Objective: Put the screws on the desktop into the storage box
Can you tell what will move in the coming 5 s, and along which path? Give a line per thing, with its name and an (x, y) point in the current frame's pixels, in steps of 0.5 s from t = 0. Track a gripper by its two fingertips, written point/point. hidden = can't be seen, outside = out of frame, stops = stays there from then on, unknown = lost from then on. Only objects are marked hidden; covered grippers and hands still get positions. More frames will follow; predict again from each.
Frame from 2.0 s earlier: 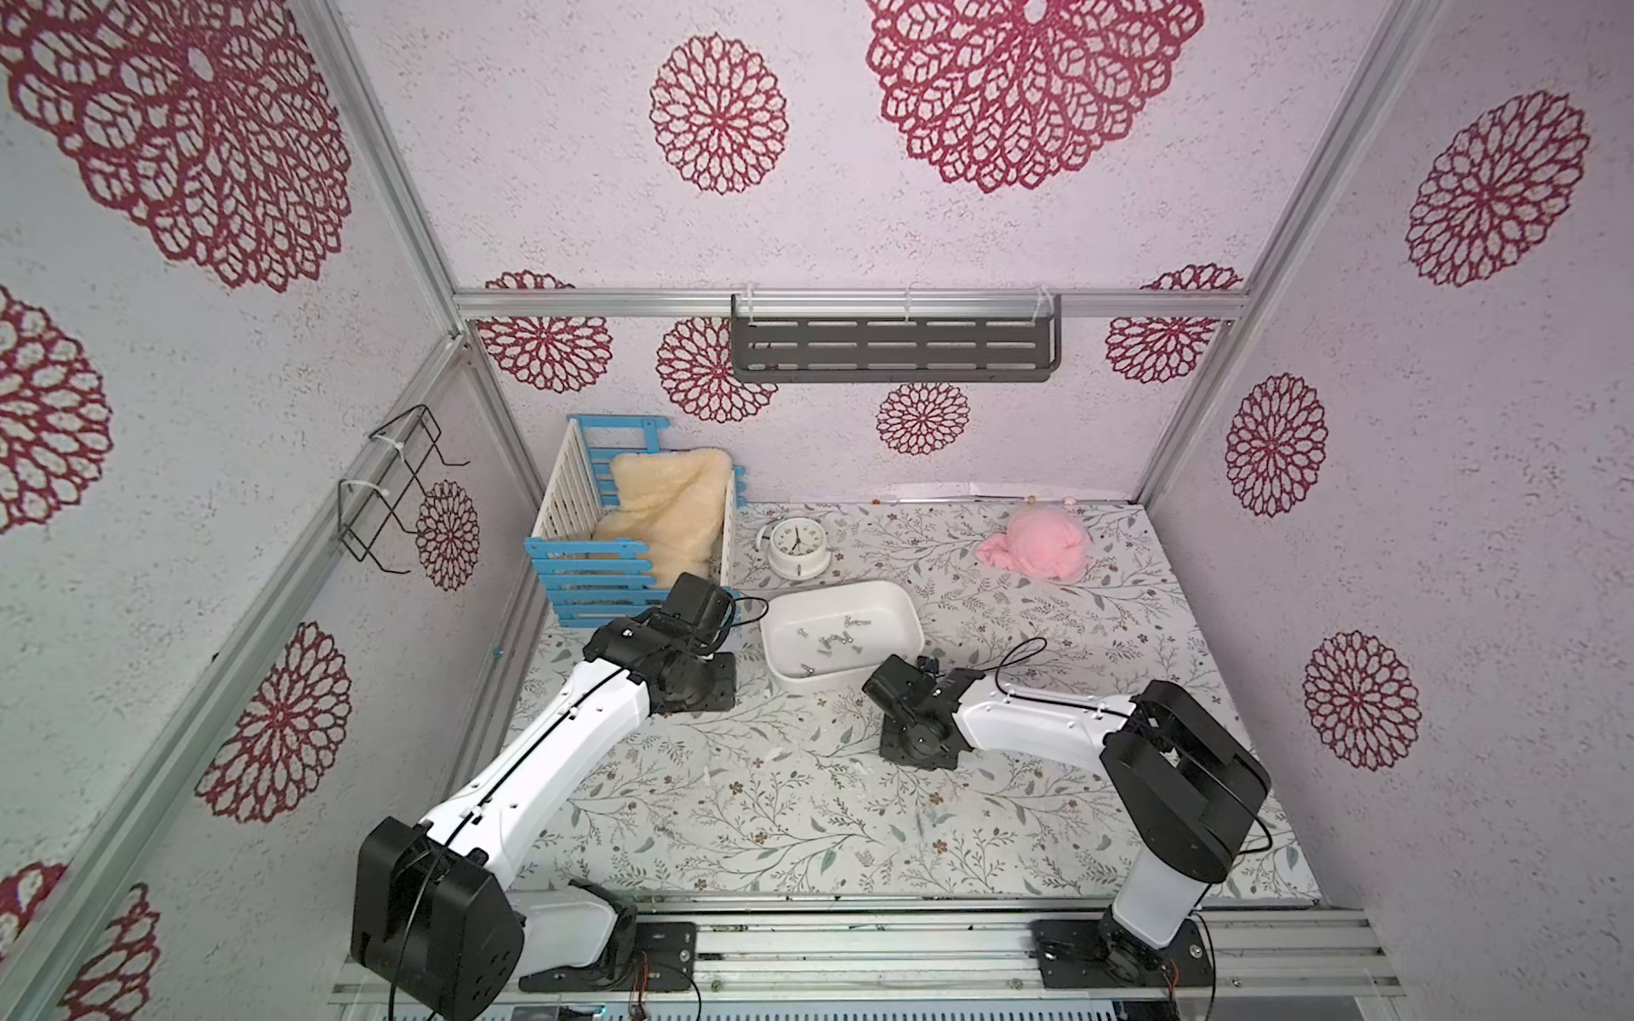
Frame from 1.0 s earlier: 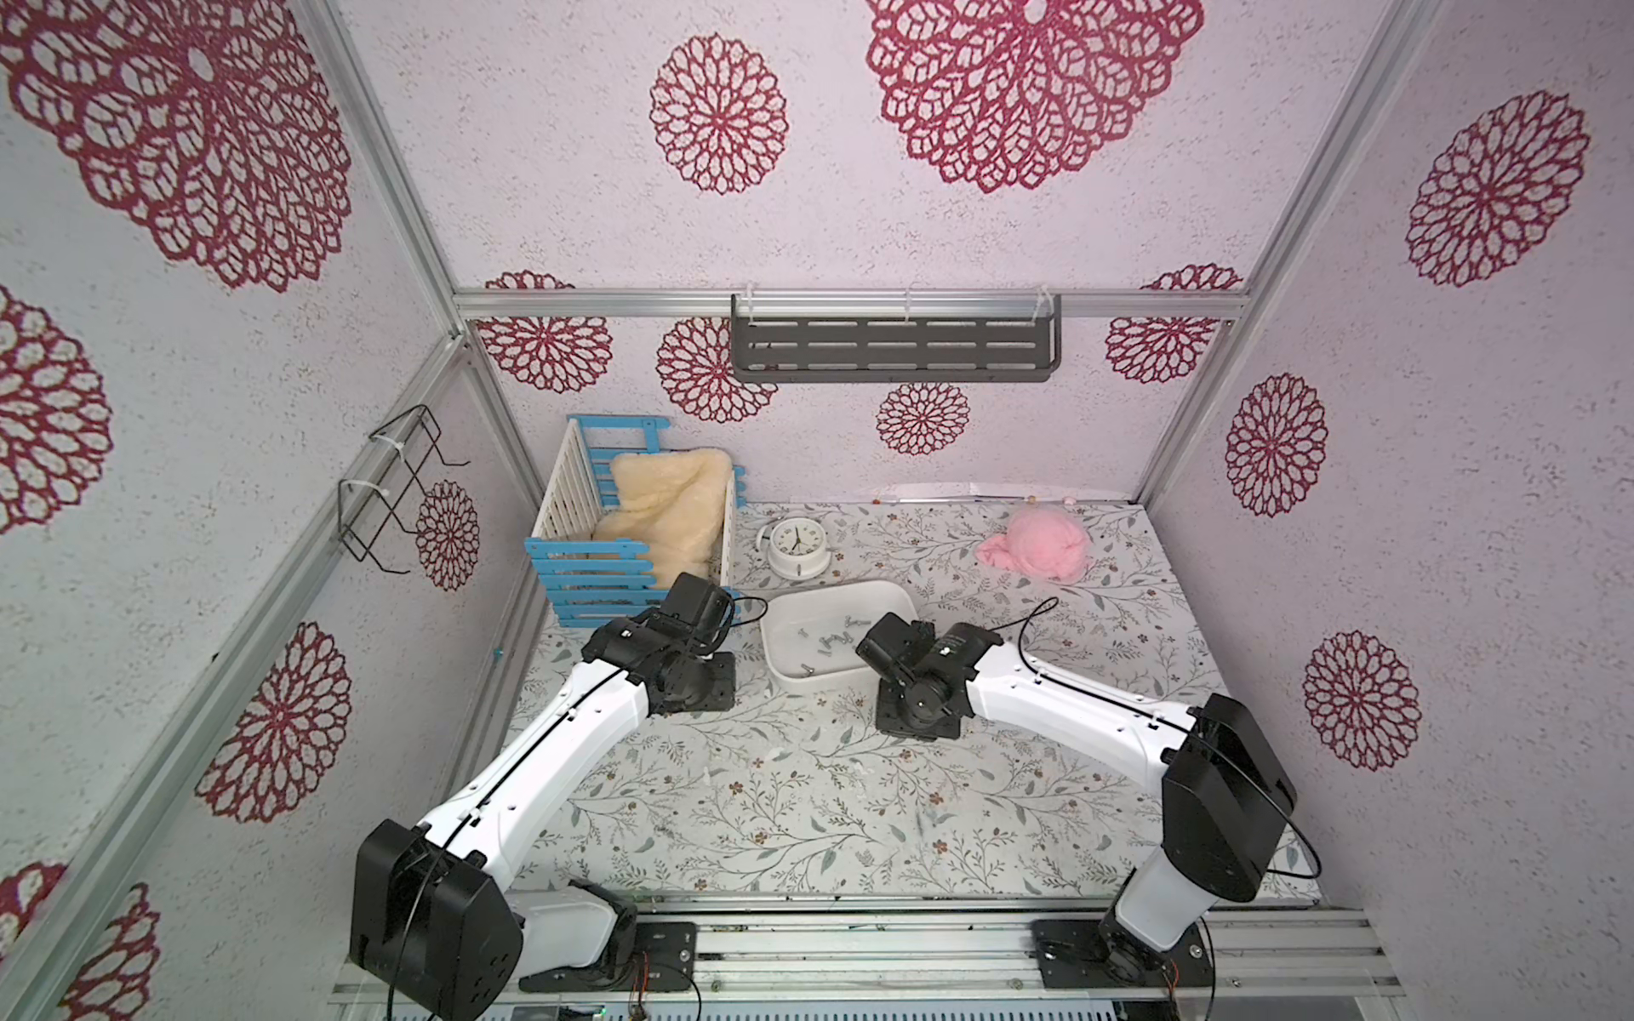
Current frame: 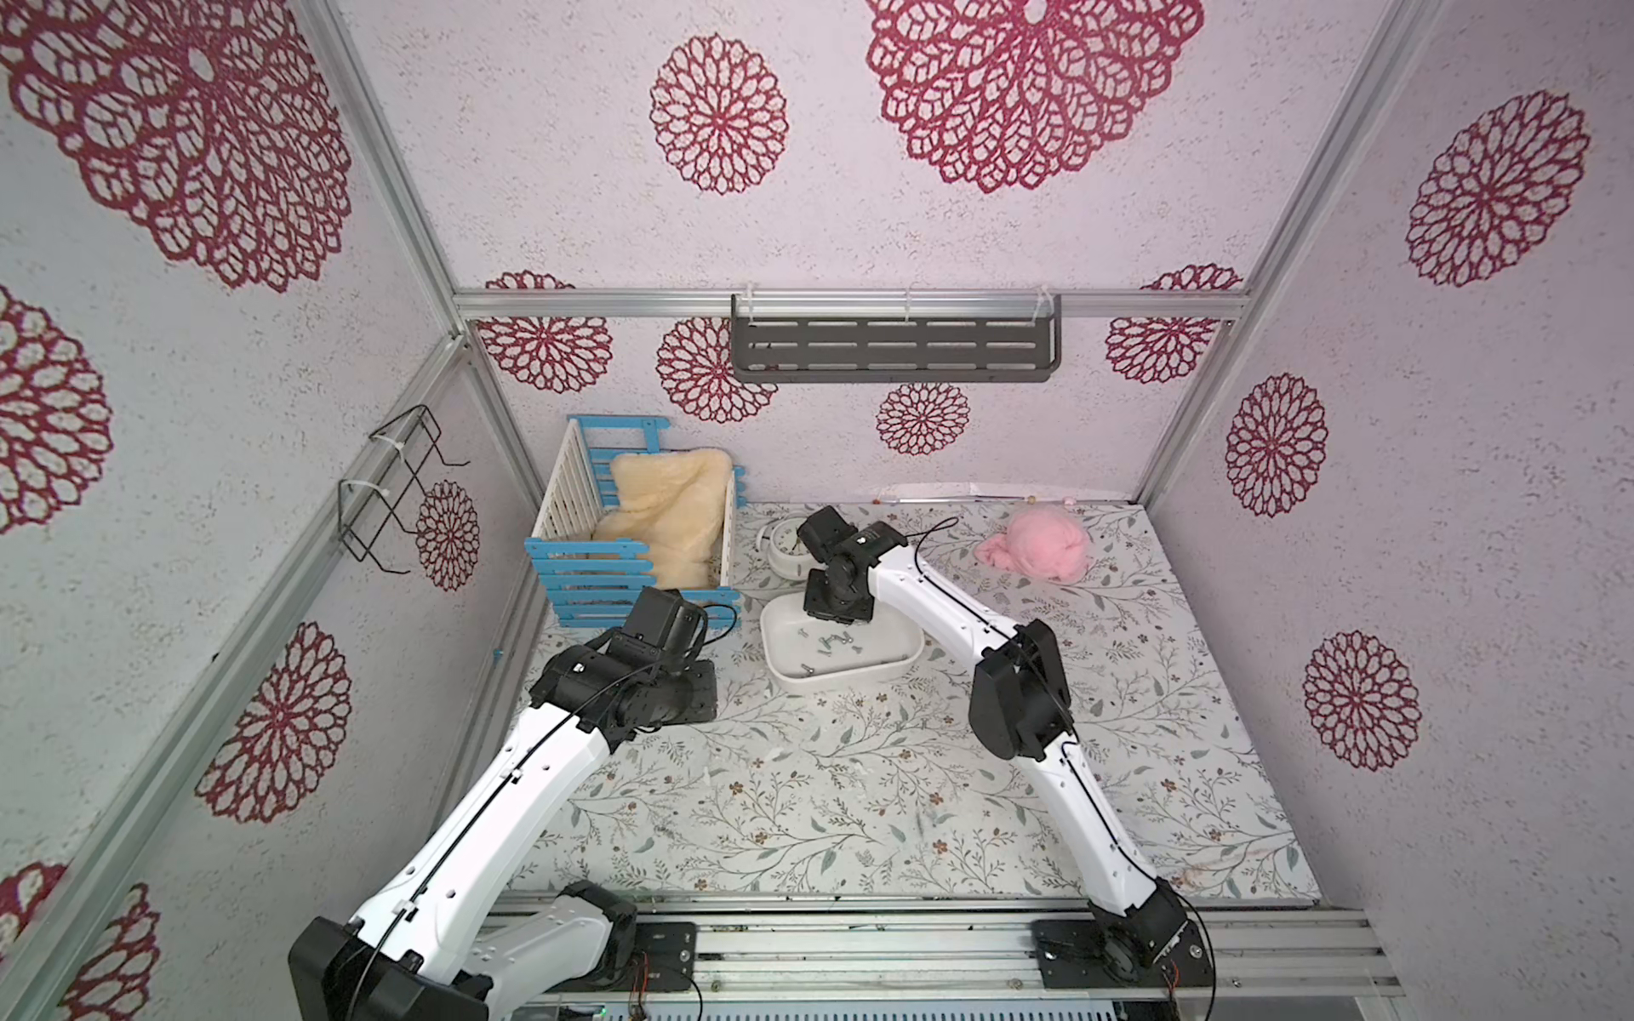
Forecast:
robot's left gripper: (681, 696)/(710, 694) (676, 702)/(705, 699) (685, 707)/(714, 705) (780, 710)/(807, 713) (874, 730)/(902, 735) (887, 737)/(914, 743) (884, 725)/(910, 731) (886, 726)/(908, 731) (891, 725)/(905, 728) (895, 726)/(903, 728) (897, 745)/(904, 747)
robot's right gripper: (825, 611)/(831, 612) (821, 627)/(835, 629) (827, 578)/(845, 580) (960, 670)/(979, 675) (1040, 688)/(1058, 699) stops

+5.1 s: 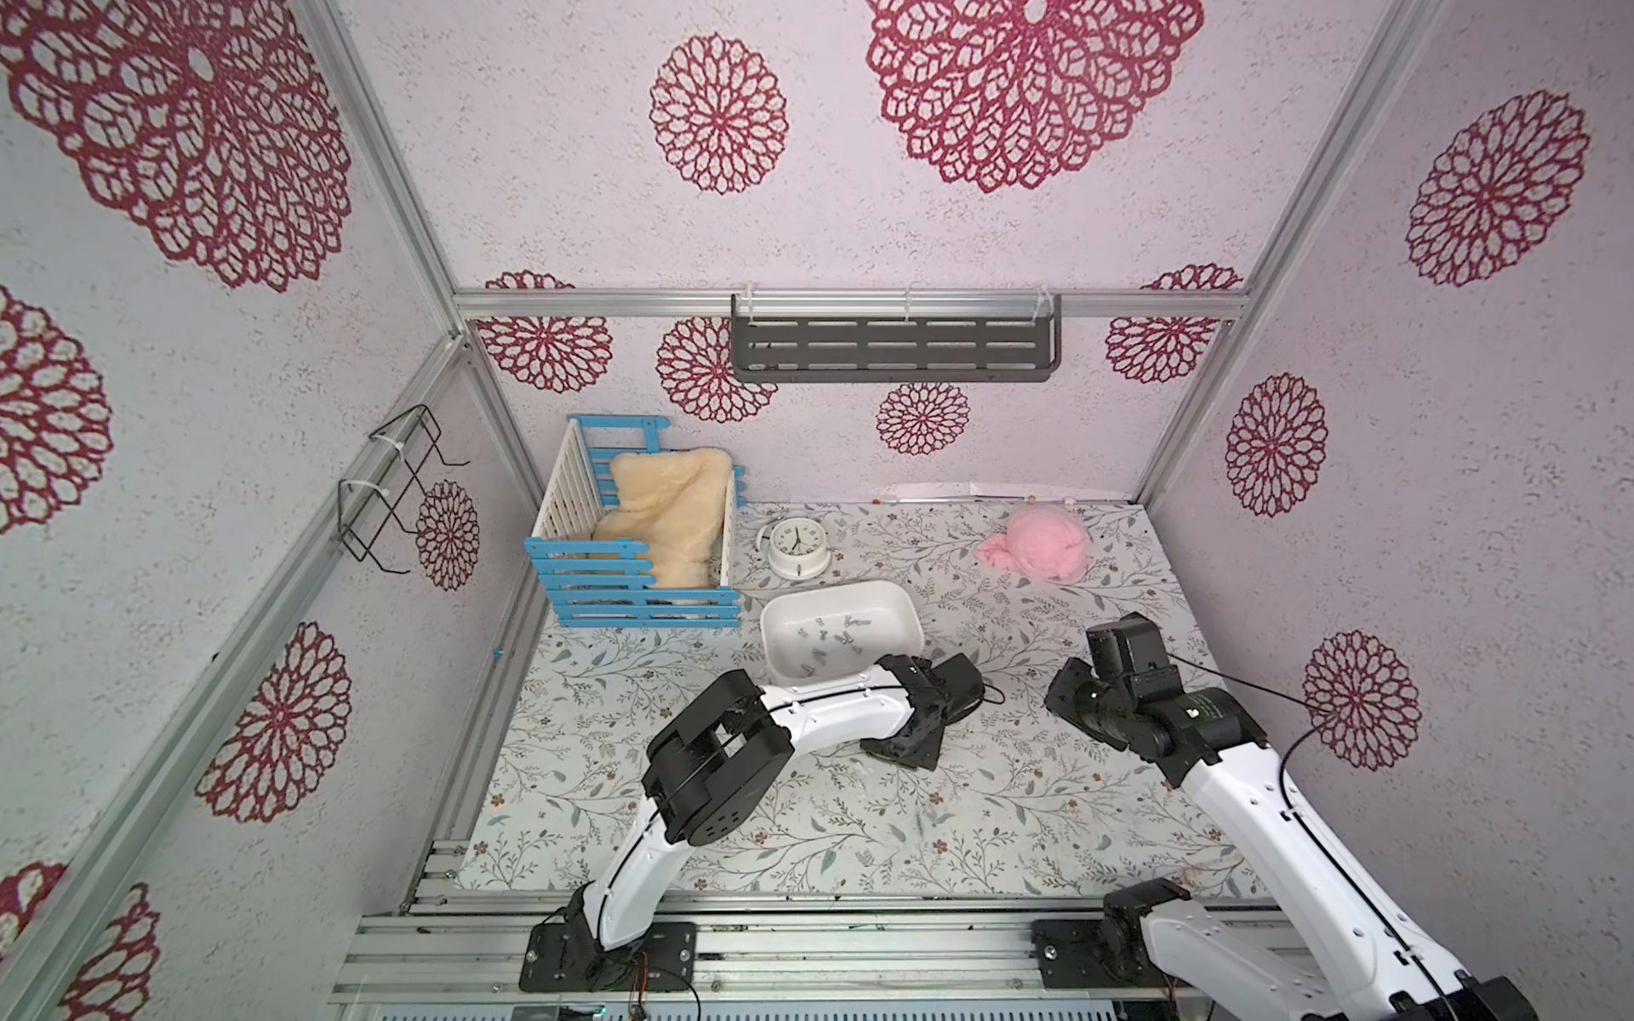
robot's left gripper: (896, 753)/(903, 755) (891, 740)/(899, 743) (859, 681)/(868, 683) (814, 625)/(823, 626) (802, 624)/(811, 624) (803, 635)/(814, 636) (794, 624)/(817, 625) (749, 609)/(783, 607) (702, 676)/(738, 673) (691, 689)/(730, 686) (688, 700)/(728, 695)
robot's right gripper: (1051, 688)/(1069, 699) (1046, 694)/(1062, 705) (1034, 691)/(1050, 701) (1030, 687)/(1045, 698) (1031, 688)/(1047, 698) (1031, 692)/(1048, 702) (1027, 693)/(1045, 705) (991, 700)/(1009, 709) (956, 709)/(975, 716) (944, 701)/(962, 709) (940, 703)/(959, 710)

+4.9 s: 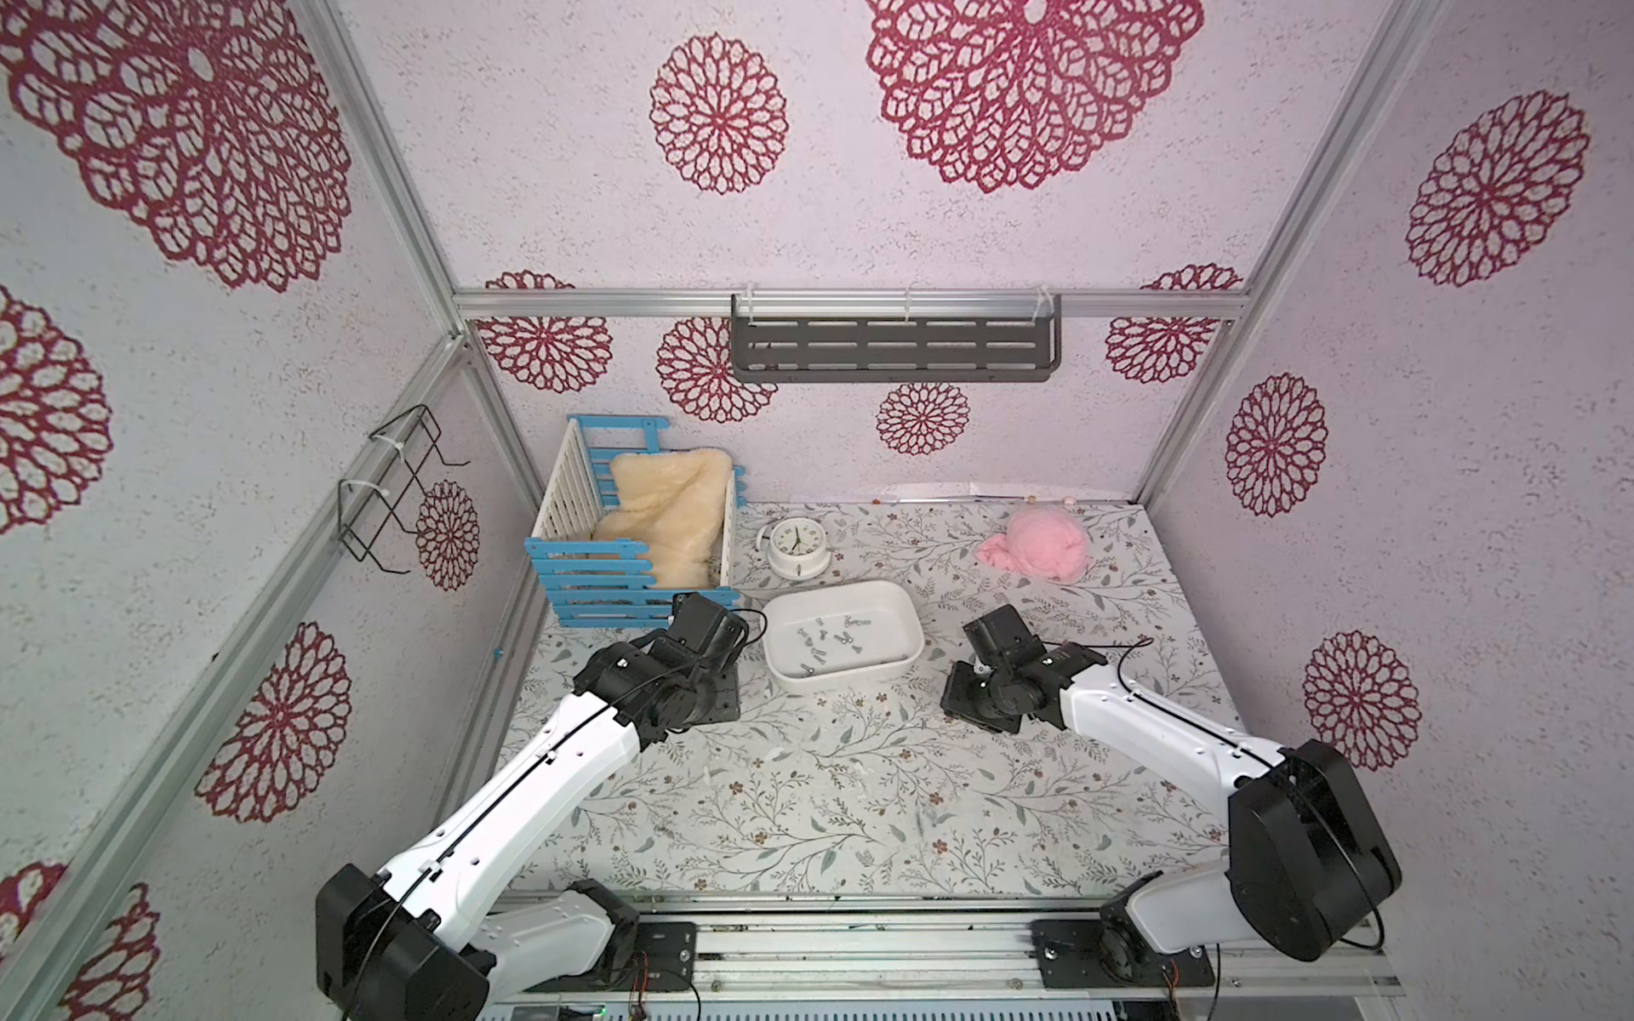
robot's right gripper: (942, 703)/(960, 710) (923, 696)/(940, 702) (919, 708)/(935, 713) (919, 717)/(934, 721) (912, 718)/(924, 720) (909, 719)/(922, 722) (906, 725)/(921, 728) (911, 730)/(920, 732) (912, 732)/(920, 734) (912, 732)/(920, 733) (871, 641)/(879, 642)

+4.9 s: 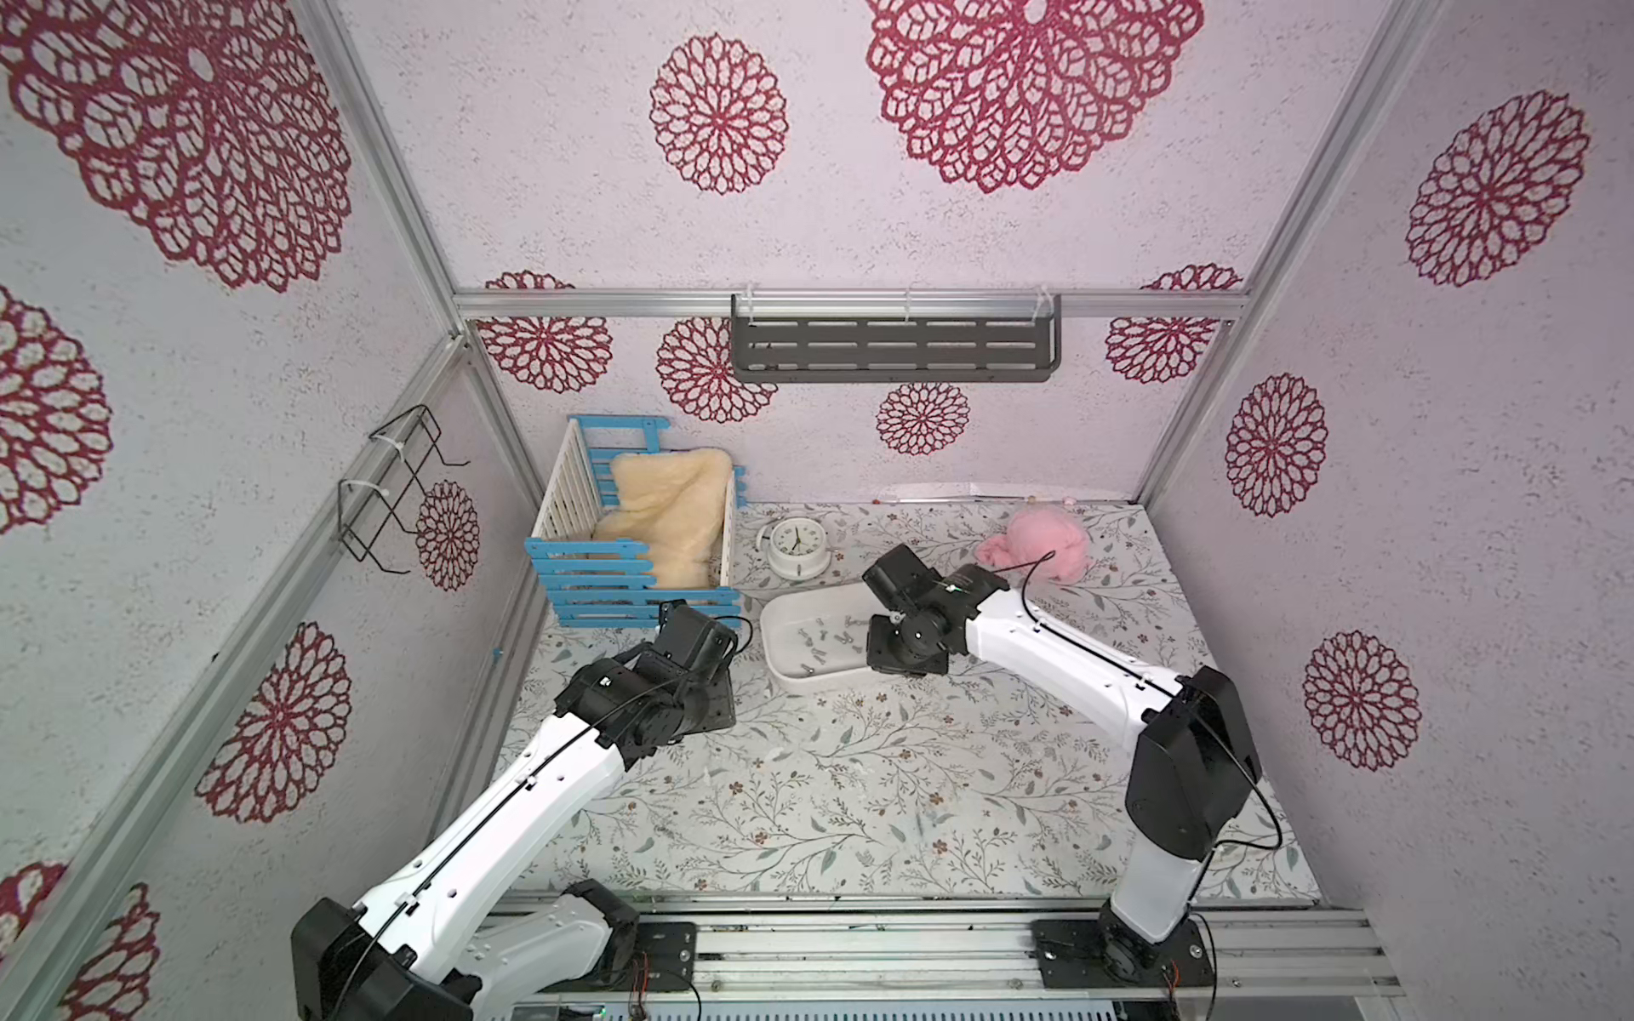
robot's left gripper: (683, 704)/(724, 698) (679, 703)/(721, 696) (675, 708)/(717, 700) (675, 710)/(719, 701) (651, 662)/(715, 649) (604, 653)/(677, 637) (570, 689)/(639, 665) (525, 683)/(590, 648) (527, 672)/(587, 640) (547, 646)/(609, 623) (547, 646)/(609, 623)
robot's right gripper: (882, 663)/(891, 664) (833, 617)/(841, 618) (840, 619)/(848, 620) (835, 624)/(852, 627) (851, 540)/(876, 542) (991, 606)/(1043, 604) (1064, 655)/(1129, 668) (1054, 638)/(1121, 650) (1041, 632)/(1106, 638) stops

